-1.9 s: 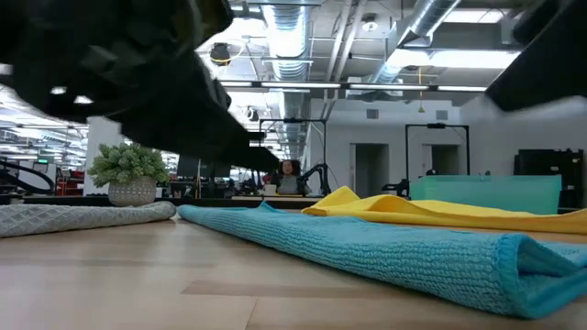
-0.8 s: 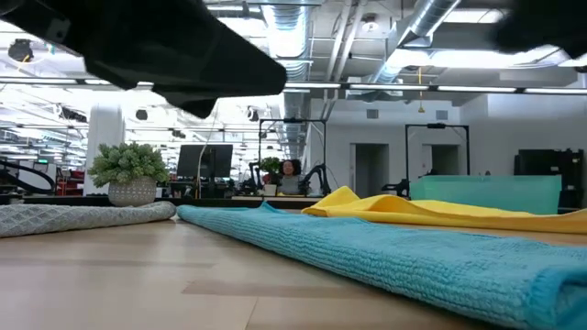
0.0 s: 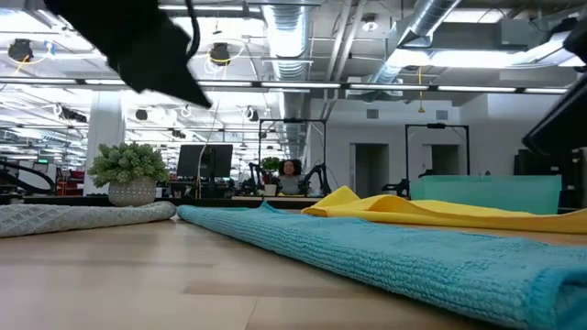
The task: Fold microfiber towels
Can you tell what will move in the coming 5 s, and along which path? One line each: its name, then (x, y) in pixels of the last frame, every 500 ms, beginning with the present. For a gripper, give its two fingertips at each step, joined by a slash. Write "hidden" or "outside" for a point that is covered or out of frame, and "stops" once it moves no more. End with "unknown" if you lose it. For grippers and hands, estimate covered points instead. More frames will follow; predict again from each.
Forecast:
blue microfiber towel: (413, 254) (413, 254) (417, 256) (398, 251) (390, 249) (390, 249) (390, 249) (390, 249) (390, 249) (365, 248) (302, 245)
robot's left gripper: (211, 108)/(211, 108) (220, 197)/(220, 197) (249, 222)/(249, 222) (289, 180)/(289, 180) (233, 172)/(233, 172) (138, 135)/(138, 135) (128, 113)/(128, 113) (106, 108)/(106, 108) (94, 106)/(94, 106) (42, 88)/(42, 88) (30, 80)/(30, 80)
robot's right gripper: (546, 144)/(535, 145) (558, 135)/(544, 139) (552, 134)/(539, 137) (481, 137)/(477, 139) (499, 234)/(496, 234) (411, 228)/(414, 232) (381, 230)/(381, 230) (338, 215)/(338, 215) (434, 186)/(434, 186) (391, 280)/(391, 280) (183, 248)/(184, 246)

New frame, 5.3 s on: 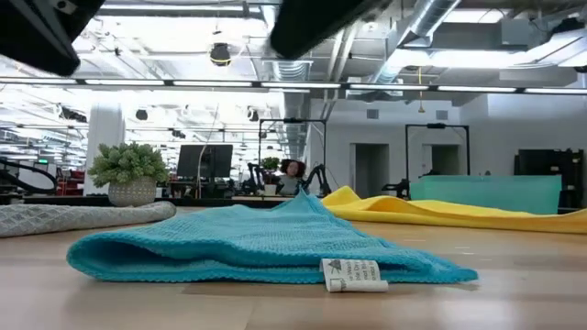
blue microfiber towel: (264, 244) (264, 244) (264, 244) (263, 244) (263, 243) (269, 220) (273, 179) (280, 172) (287, 184) (288, 196) (290, 203)
robot's left gripper: (68, 70)/(61, 68) (112, 92)/(11, 81) (136, 235)/(49, 295) (153, 250)/(82, 303) (126, 292)/(120, 297) (108, 262)/(107, 263) (86, 42)/(86, 42) (192, 105)/(192, 105) (219, 129)/(219, 129) (230, 149)/(230, 149) (242, 173)/(242, 173)
robot's right gripper: (277, 59)/(277, 61) (517, 128)/(479, 135) (429, 241)/(388, 215) (443, 314)/(400, 273) (427, 324)/(409, 303) (445, 283)/(443, 282) (442, 80)/(442, 81) (370, 92)/(370, 92) (346, 117)/(346, 117) (349, 162)/(349, 161) (346, 171)/(346, 170)

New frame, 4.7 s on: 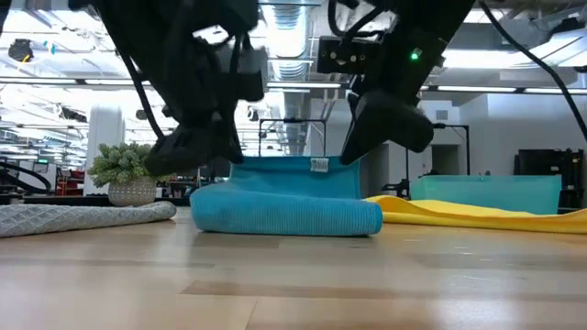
blue microfiber towel: (288, 201) (291, 205) (288, 208) (284, 209) (281, 211) (277, 212) (277, 212) (277, 214) (274, 217) (262, 220) (260, 221)
robot's left gripper: (233, 162)/(233, 162) (241, 178)/(241, 178) (241, 179)/(241, 179) (235, 187)/(235, 187) (245, 182)/(243, 190) (243, 135)/(240, 142) (239, 116)/(238, 116) (221, 224)/(220, 225) (205, 235)/(205, 235) (202, 199)/(202, 199) (171, 185)/(139, 201)
robot's right gripper: (348, 163)/(348, 163) (341, 171)/(341, 170) (338, 185)/(338, 183) (337, 189)/(338, 184) (338, 189)/(338, 181) (345, 137)/(343, 135) (335, 145)/(334, 146) (326, 220)/(327, 217) (340, 233)/(340, 230) (354, 167)/(350, 170) (324, 139)/(312, 140)

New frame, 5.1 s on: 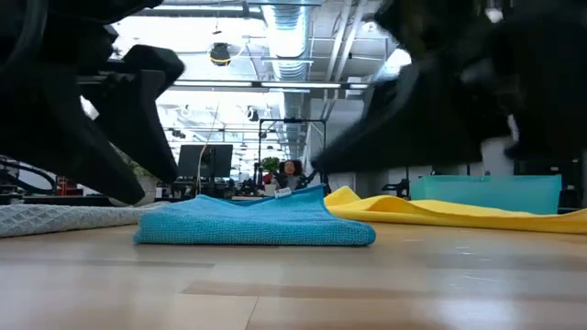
blue microfiber towel: (260, 221) (260, 221) (257, 221) (256, 214) (255, 208) (260, 182) (268, 187) (275, 186) (282, 176) (286, 179) (300, 198)
robot's left gripper: (171, 183)/(137, 203) (159, 188)/(124, 213) (172, 202)/(143, 227) (169, 250)/(148, 277) (156, 256)/(155, 257) (188, 152)/(187, 153) (219, 152)/(219, 152) (221, 168)/(221, 169) (201, 105)/(200, 104) (221, 140)/(221, 140) (246, 165)/(246, 165)
robot's right gripper: (325, 167)/(314, 163) (331, 199)/(319, 187) (312, 265)/(305, 245) (319, 274)/(314, 258) (326, 254)/(324, 250) (309, 139)/(310, 140) (296, 154)/(297, 153) (305, 157)/(305, 157) (364, 112)/(363, 114) (318, 138)/(319, 139) (342, 174)/(344, 174)

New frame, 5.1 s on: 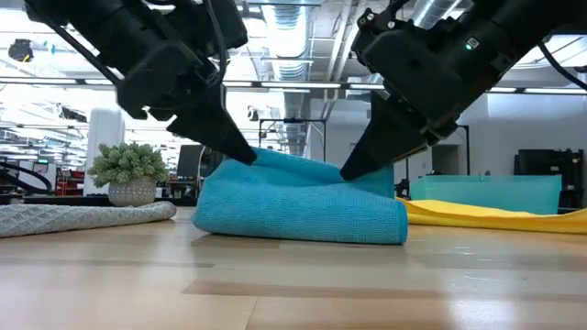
blue microfiber towel: (303, 202) (307, 205) (315, 210) (315, 211) (314, 213) (315, 214) (321, 218) (325, 218) (330, 218) (334, 218) (329, 220)
robot's left gripper: (253, 162)/(253, 162) (259, 167)/(260, 171) (261, 138)/(260, 141) (282, 191)/(280, 202) (285, 204)/(285, 215) (293, 168)/(294, 178) (291, 207)/(293, 217) (293, 207)/(296, 215) (302, 166)/(305, 172) (294, 216)/(298, 224) (288, 199)/(291, 202)
robot's right gripper: (345, 177)/(347, 177) (347, 184)/(351, 184) (355, 191)/(360, 191) (362, 164)/(369, 164) (352, 151)/(361, 151) (357, 223)/(365, 220) (350, 164)/(359, 164) (353, 241)/(360, 238) (364, 153)/(372, 152) (373, 222)/(382, 219) (384, 127)/(390, 135)

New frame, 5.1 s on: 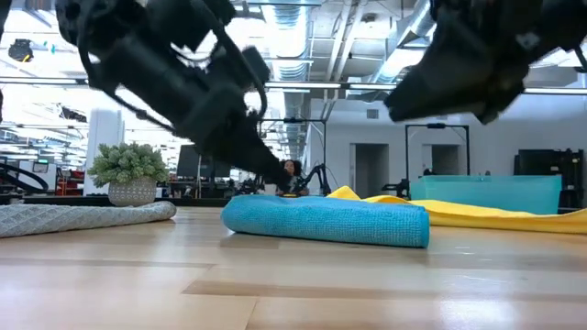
blue microfiber towel: (327, 220) (320, 220) (309, 218) (325, 207) (372, 181) (415, 164) (457, 148) (476, 155) (482, 170) (487, 182) (491, 186)
robot's left gripper: (287, 181)/(290, 183) (259, 85)/(258, 77) (227, 91)/(224, 84) (225, 94)/(223, 86) (215, 95)/(209, 88) (213, 97)/(208, 90) (213, 97)/(208, 90) (205, 110)/(199, 105) stops
robot's right gripper: (385, 110)/(391, 122) (348, 176)/(360, 179) (348, 258)/(366, 254) (351, 255)/(353, 255) (380, 167)/(382, 168) (420, 104)/(422, 105) (468, 130)/(469, 131) (480, 141)/(482, 141) (481, 153)/(483, 154) (485, 172)/(487, 172) (482, 186)/(489, 186)

